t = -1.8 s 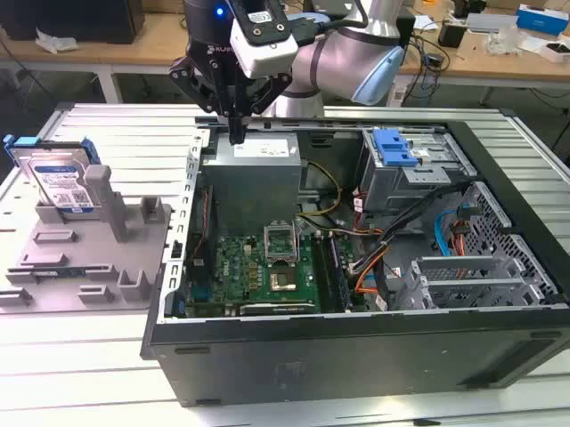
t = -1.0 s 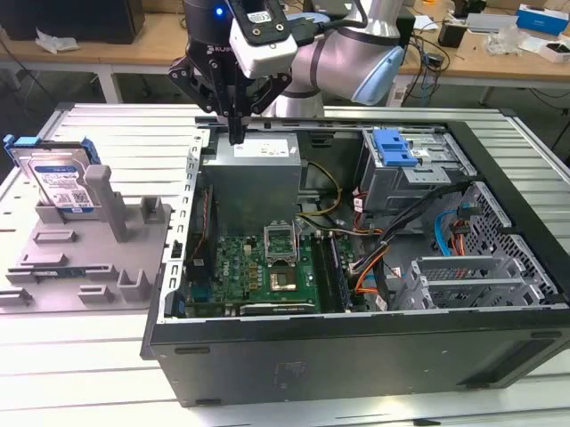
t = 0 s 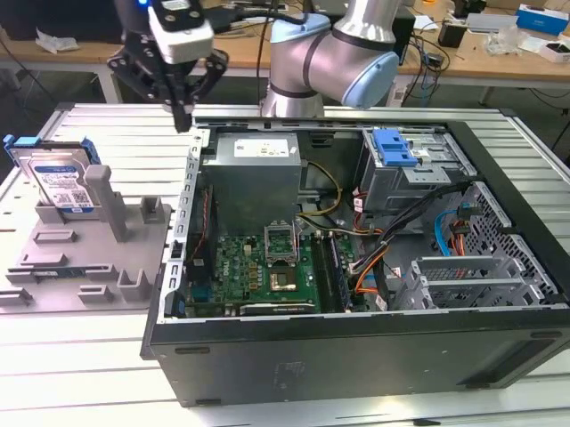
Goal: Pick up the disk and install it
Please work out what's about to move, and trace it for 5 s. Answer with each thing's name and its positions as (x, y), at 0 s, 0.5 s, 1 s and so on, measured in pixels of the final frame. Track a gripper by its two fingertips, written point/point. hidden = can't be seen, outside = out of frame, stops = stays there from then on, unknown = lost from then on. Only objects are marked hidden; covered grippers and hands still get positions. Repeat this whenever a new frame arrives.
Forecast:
gripper: (180, 127)/(179, 127) (158, 124)/(158, 124) (135, 123)/(135, 123) (112, 123)/(111, 123) (96, 120)/(96, 120) (83, 117)/(83, 117) (72, 115)/(71, 115) stops

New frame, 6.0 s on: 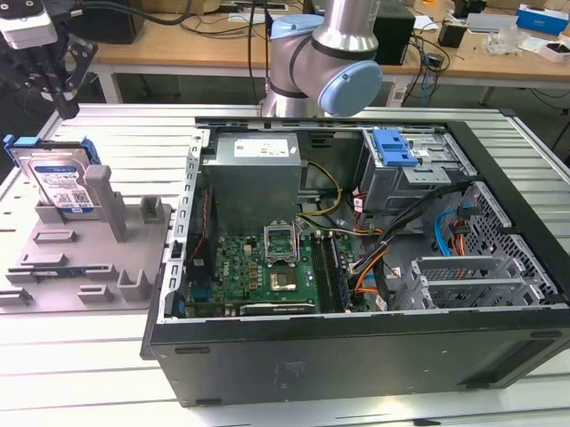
gripper: (68, 114)/(68, 114) (68, 115)/(68, 115) (68, 116)/(67, 117) (79, 114)/(55, 120) (83, 111)/(49, 122) (82, 111)/(49, 123) (80, 110)/(50, 125) (78, 110)/(51, 126) (77, 110)/(52, 127) (75, 111)/(53, 128) (72, 111)/(55, 130)

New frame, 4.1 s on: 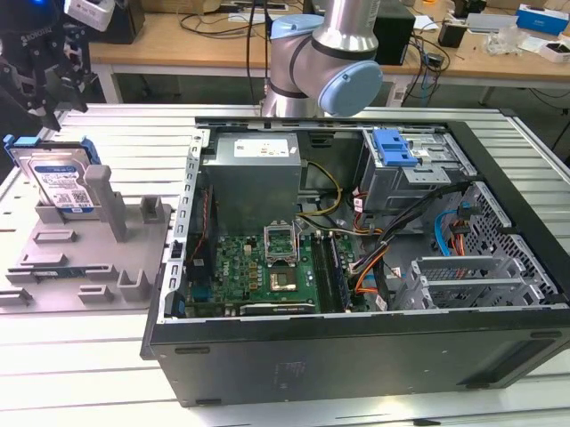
gripper: (76, 110)/(52, 127) (74, 111)/(53, 128) (72, 111)/(56, 130) (70, 112)/(57, 131) (71, 112)/(58, 130) (65, 112)/(52, 130) (52, 113)/(38, 131) (42, 114)/(29, 133) (35, 116)/(22, 135) (31, 121)/(18, 139) (34, 128)/(20, 146)

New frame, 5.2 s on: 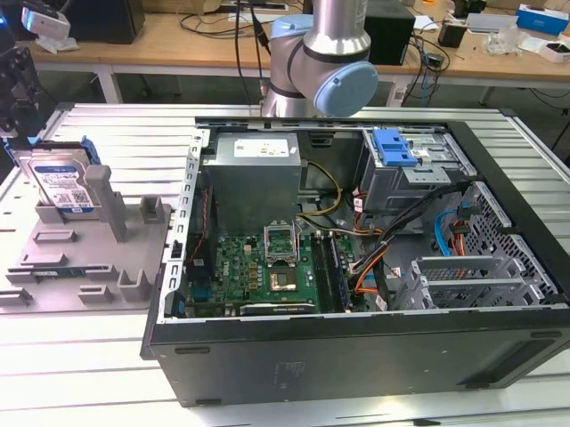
gripper: (35, 130)/(22, 149) (36, 134)/(24, 153) (38, 139)/(25, 158) (39, 142)/(27, 161) (40, 145)/(27, 164) (40, 146)/(28, 165) (41, 148)/(29, 167) (42, 149)/(30, 169) stops

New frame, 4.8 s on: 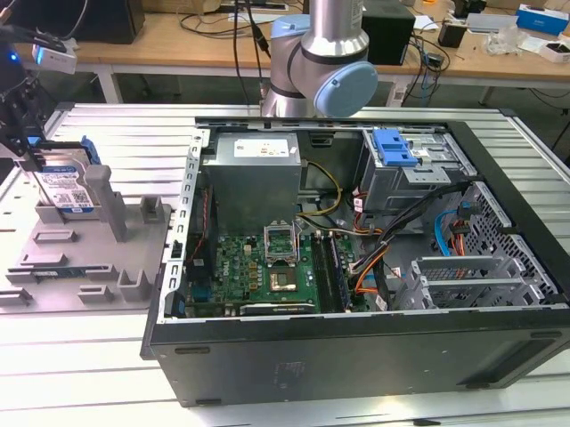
hard disk in blue caddy: (64, 181) (64, 181) (64, 181) (64, 181) (64, 181) (64, 181) (64, 180) (62, 179) (61, 175) (56, 165) (49, 148)
gripper: (41, 154)/(32, 170) (42, 154)/(32, 170) (42, 155)/(32, 170) (41, 157)/(33, 169) (40, 157)/(33, 169) (40, 157)/(33, 169) (40, 156)/(32, 168) (38, 154)/(31, 165) (35, 148)/(27, 159) (29, 137)/(21, 149) (17, 115)/(8, 127)

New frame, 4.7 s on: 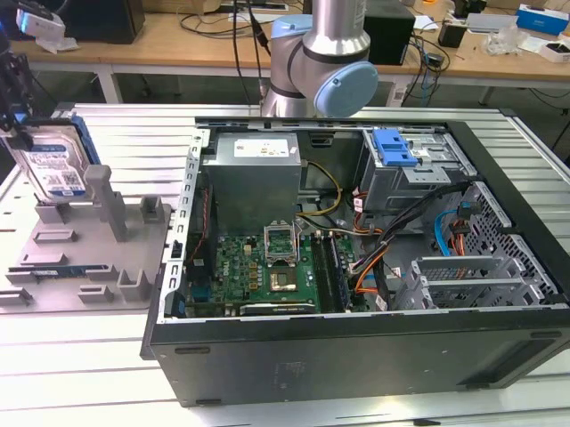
hard disk in blue caddy: (54, 161) (45, 140) (35, 116) (23, 90) (14, 69) (10, 60) (11, 57) (24, 63) (38, 70) (52, 77) (82, 83)
gripper: (26, 131)/(17, 142) (12, 106)/(3, 117) (2, 86)/outside outside outside outside outside outside outside (17, 38)/(5, 49) (62, 44)/(52, 55)

